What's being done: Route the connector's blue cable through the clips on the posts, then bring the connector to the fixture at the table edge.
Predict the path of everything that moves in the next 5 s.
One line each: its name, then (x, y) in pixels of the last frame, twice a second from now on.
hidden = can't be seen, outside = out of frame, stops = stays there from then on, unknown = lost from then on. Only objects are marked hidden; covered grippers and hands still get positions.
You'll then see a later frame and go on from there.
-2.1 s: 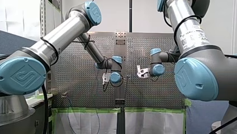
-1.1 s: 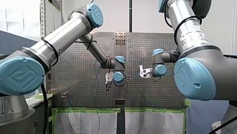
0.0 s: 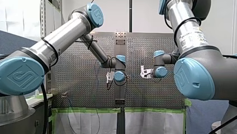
robot's left gripper: (123, 77) (122, 77) (121, 78) (122, 78) (121, 78) (124, 77) (124, 78) (125, 78) (127, 78) (127, 78) (125, 73)

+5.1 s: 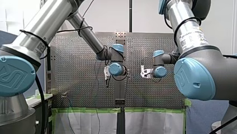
robot's left gripper: (124, 71) (119, 67) (115, 62) (110, 58) (107, 67) (103, 73) stops

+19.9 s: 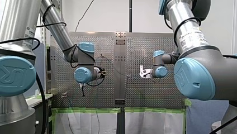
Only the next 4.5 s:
thin blue cable: (101, 94) (101, 94) (101, 94) (101, 95) (101, 95) (101, 95) (101, 95) (101, 94) (103, 92) (105, 89)
robot's left gripper: (103, 73) (103, 73) (103, 73) (103, 73) (103, 73) (102, 80) (103, 81) (103, 72) (102, 70) (103, 75)
robot's right gripper: (148, 75) (148, 75) (148, 75) (147, 75) (147, 75) (144, 84) (144, 83) (150, 72) (157, 70) (161, 60)

